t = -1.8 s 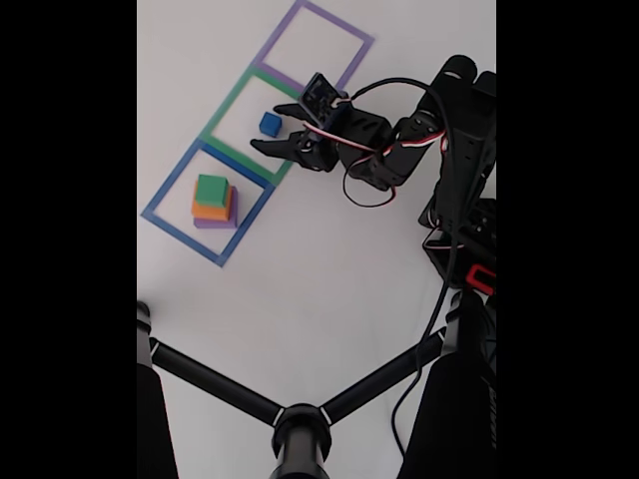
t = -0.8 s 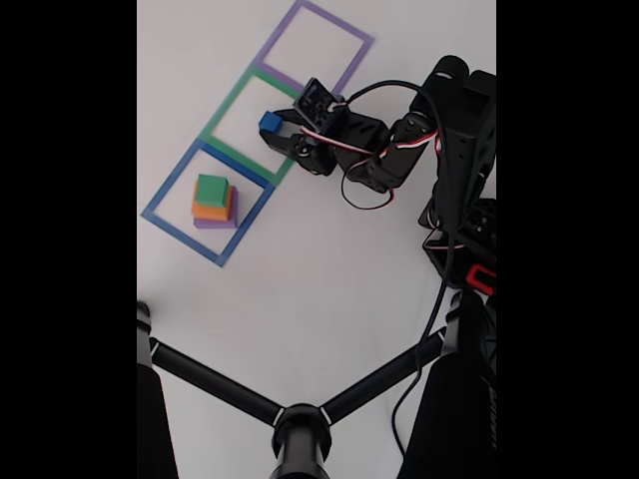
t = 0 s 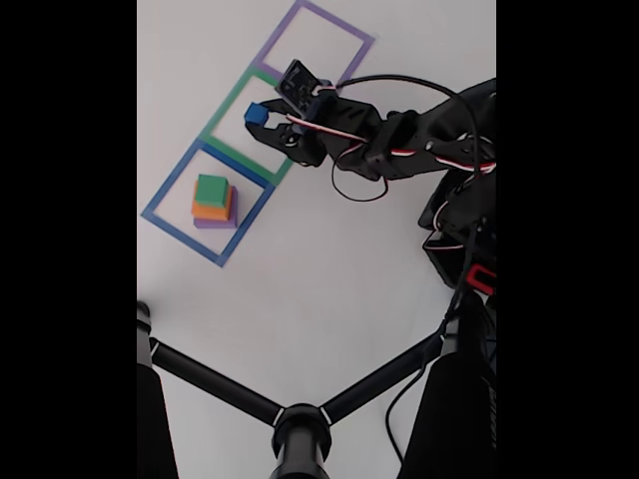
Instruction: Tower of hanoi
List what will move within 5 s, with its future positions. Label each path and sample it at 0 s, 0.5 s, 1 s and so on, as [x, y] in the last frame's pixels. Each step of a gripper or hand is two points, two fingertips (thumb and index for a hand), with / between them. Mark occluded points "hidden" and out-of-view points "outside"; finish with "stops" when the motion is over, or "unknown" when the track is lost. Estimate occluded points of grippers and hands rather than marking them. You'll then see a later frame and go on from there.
small blue cube: [257, 115] [244, 93] [253, 99] [251, 123] [236, 140] [219, 153] [202, 167] [201, 173] [205, 177] [208, 182] [209, 185]
black robot gripper: [261, 104]/[246, 124] [251, 82]/[236, 106] [260, 83]/[245, 117] [254, 103]/[242, 143] [237, 121]/[227, 158] [219, 137]/[210, 169] [200, 152]/[193, 180] [198, 159]/[191, 186] [200, 163]/[193, 191] [202, 167]/[195, 196] [202, 168]/[193, 211]

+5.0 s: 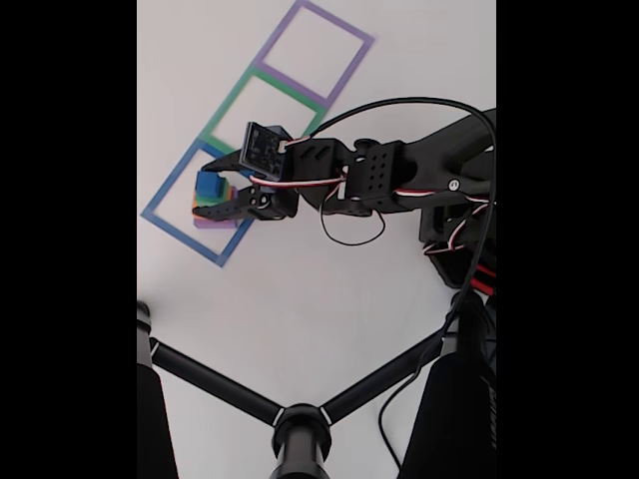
black robot gripper: [202, 168]/[193, 211] [195, 155]/[184, 199] [215, 145]/[214, 165] [264, 122]/[261, 139] [279, 120]/[275, 135] [280, 137]/[275, 147] [289, 152]/[284, 159] [302, 166]/[299, 171] [316, 180]/[314, 183] [329, 189]/[327, 192] [339, 193]/[337, 196]

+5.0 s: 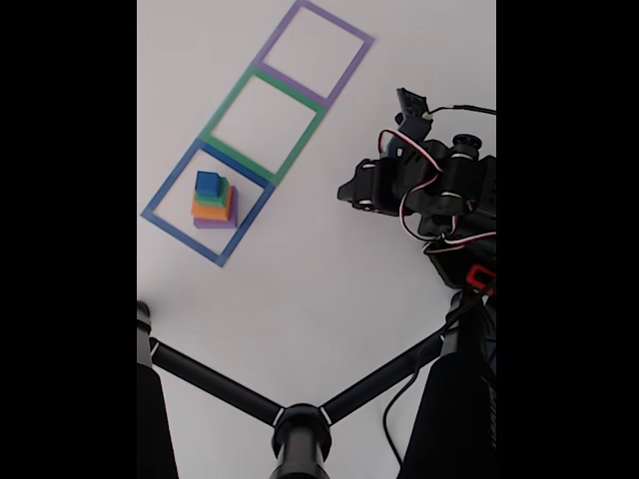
human hand: outside outside outside outside outside outside outside outside [387, 394]/[370, 412] [391, 405]/[360, 418] [395, 419]/[348, 425]

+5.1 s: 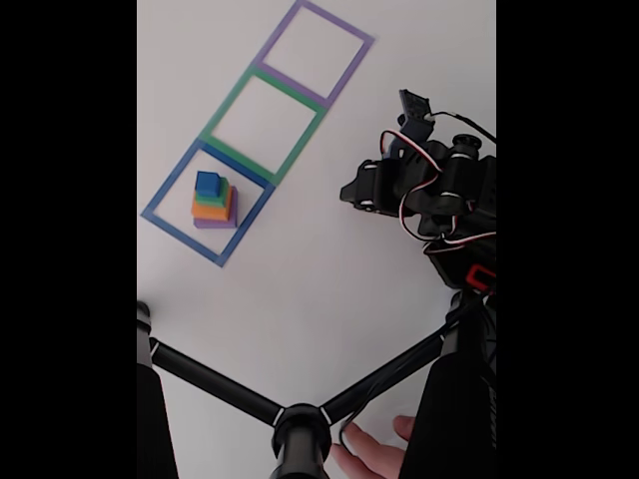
small blue cube: [209, 185] [209, 185] [209, 185] [208, 187] [208, 189] [211, 188] [209, 191] [209, 193] [209, 193] [208, 183] [306, 22]
green block: [212, 191] [212, 191] [212, 191] [211, 193] [211, 195] [214, 193] [212, 197] [212, 198] [212, 198] [210, 190] [306, 35]
orange block: [212, 201] [212, 201] [212, 201] [212, 203] [213, 206] [215, 204] [214, 204] [214, 203] [214, 203] [211, 196] [305, 46]
large purple block: [216, 208] [216, 208] [216, 208] [216, 208] [216, 208] [216, 208] [216, 208] [216, 208] [216, 208] [213, 202] [303, 56]
human hand: [396, 422]/[345, 426] outside outside outside [235, 202]/[191, 213] [237, 194]/[194, 202] [235, 197]/[192, 200] [232, 205]/[187, 205] [240, 204]/[160, 204] [240, 199]/[189, 195] [329, 61]/[284, 35]

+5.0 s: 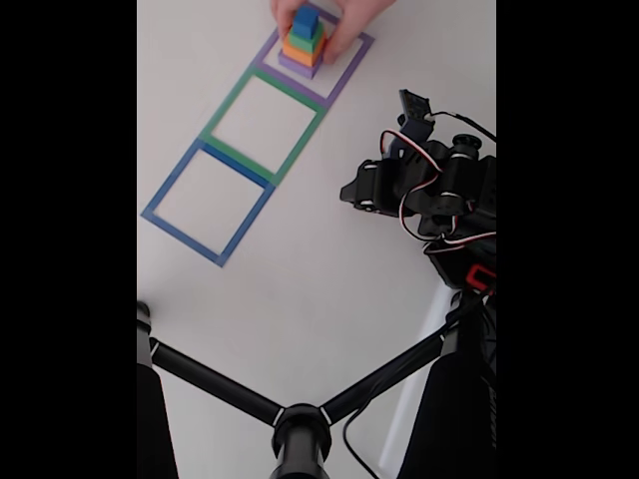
small blue cube: [306, 22] [316, 25] [318, 26] [318, 26] [318, 26] [318, 26] [318, 26] [318, 26] [318, 26] [318, 26] hidden
black robot gripper: [342, 193]/[340, 196] [342, 193]/[340, 196] [342, 193]/[340, 196] [342, 193]/[340, 196] [342, 193]/[340, 196] [342, 193]/[340, 196] [342, 193]/[340, 196] [336, 203]/[334, 205] [318, 182]/[315, 184] [276, 121]/[272, 125] [277, 48]/[271, 57]
human hand: [329, 61]/[284, 35] [352, 62]/[295, 18] outside outside outside outside outside outside outside outside outside

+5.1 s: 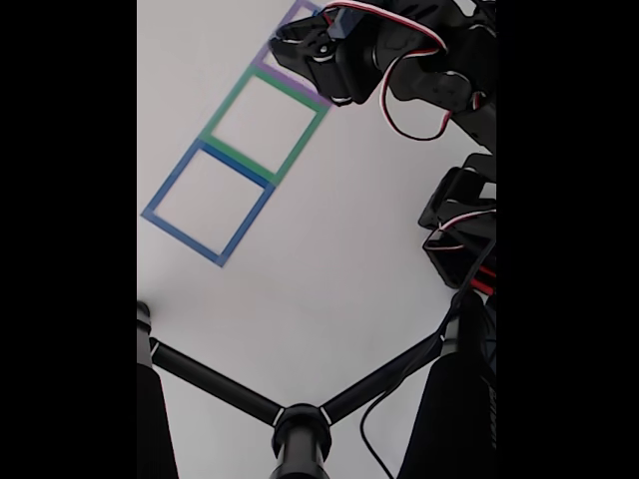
black robot gripper: [278, 33]/[271, 43] [339, 2]/[327, 17] [330, 19]/[318, 21] [335, 21]/[321, 23] [339, 24]/[324, 25] [357, 6]/[305, 36] [342, 10]/[294, 42] [334, 17]/[288, 47] [329, 18]/[285, 49] [325, 14]/[287, 41] [324, 17]/[299, 34]

